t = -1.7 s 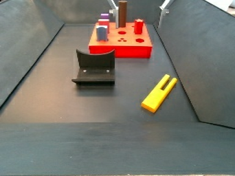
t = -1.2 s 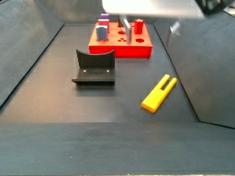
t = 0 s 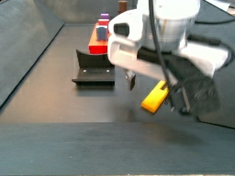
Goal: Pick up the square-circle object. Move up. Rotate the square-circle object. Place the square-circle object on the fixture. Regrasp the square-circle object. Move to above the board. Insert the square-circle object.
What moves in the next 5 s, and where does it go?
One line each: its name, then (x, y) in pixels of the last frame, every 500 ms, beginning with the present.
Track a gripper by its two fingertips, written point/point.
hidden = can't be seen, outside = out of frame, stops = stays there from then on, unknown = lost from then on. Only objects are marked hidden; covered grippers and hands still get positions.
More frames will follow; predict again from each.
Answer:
yellow two-pronged square-circle object: (159, 94) (159, 93) (159, 93) (159, 93) (160, 91) (161, 84) (160, 70) (158, 46) (161, 48) (164, 51) (167, 54)
gripper: (133, 88)/(165, 99) (134, 94)/(162, 106) (143, 98)/(160, 105) (146, 98)/(159, 104) (146, 98)/(159, 103) (148, 89)/(161, 95) (145, 76)/(159, 82) (143, 53)/(156, 59) (145, 51)/(156, 58) (146, 51)/(154, 58) (149, 51)/(152, 59)

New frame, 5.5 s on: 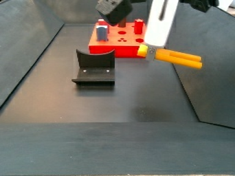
yellow two-pronged square-circle object: (170, 57) (169, 61) (168, 64) (165, 65) (158, 68) (156, 76) (152, 87) (149, 93) (147, 96) stops
gripper: (151, 51)/(150, 58) (153, 52)/(147, 57) (155, 53)/(145, 56) (156, 54)/(144, 55) (157, 55)/(143, 54) (156, 65)/(143, 65) (153, 77)/(141, 76) (158, 83)/(132, 83) (160, 72)/(133, 71) (164, 58)/(134, 57) (162, 57)/(136, 61)

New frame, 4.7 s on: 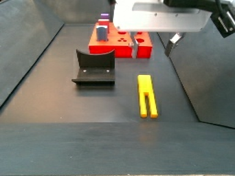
gripper: (165, 55)/(136, 56) (161, 56)/(137, 62) (157, 54)/(142, 65) (152, 52)/(147, 67) (147, 51)/(152, 68) (143, 52)/(158, 68) (139, 52)/(162, 67) (136, 54)/(164, 65) (135, 57)/(165, 62) (135, 60)/(165, 62) (134, 72)/(162, 74)

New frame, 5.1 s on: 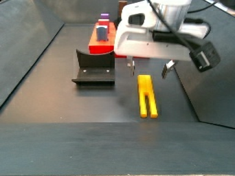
yellow two-pronged square-circle object: (147, 96) (147, 96) (149, 90) (152, 79) (155, 63) (161, 43) (148, 24) (130, 14) (115, 14) (104, 22) (99, 23)
gripper: (134, 74)/(161, 76) (133, 83)/(159, 85) (140, 78)/(152, 79) (141, 66)/(154, 67) (143, 51)/(157, 53) (147, 31)/(162, 33) (134, 13)/(149, 15) (120, 4)/(135, 7) (106, 2)/(121, 5) (96, 12)/(110, 14) (88, 12)/(102, 12)

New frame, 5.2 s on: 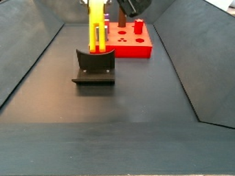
yellow two-pronged square-circle object: (97, 24) (98, 24) (98, 39) (98, 46) (97, 54) stops
gripper: (89, 11)/(102, 11) (90, 10)/(103, 9) (91, 22)/(104, 22) (92, 42)/(103, 41) (83, 33)/(109, 33) (78, 10)/(108, 10) (91, 9)/(121, 9) (109, 9)/(139, 9) (120, 25)/(146, 29) (122, 34)/(143, 40) (124, 35)/(140, 42)

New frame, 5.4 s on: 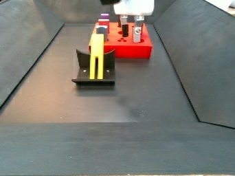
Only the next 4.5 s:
yellow two-pronged square-circle object: (97, 55) (97, 55) (97, 55) (97, 55) (97, 55) (97, 55) (97, 55) (97, 55) (95, 52) (94, 33)
gripper: (125, 37)/(136, 41) (128, 39)/(131, 39) (129, 40)/(131, 38) (121, 40)/(121, 38) (112, 40)/(110, 38) (104, 40)/(101, 38) (98, 40)/(94, 38) (97, 40)/(92, 38) (94, 41)/(91, 40) (92, 23)/(90, 21)

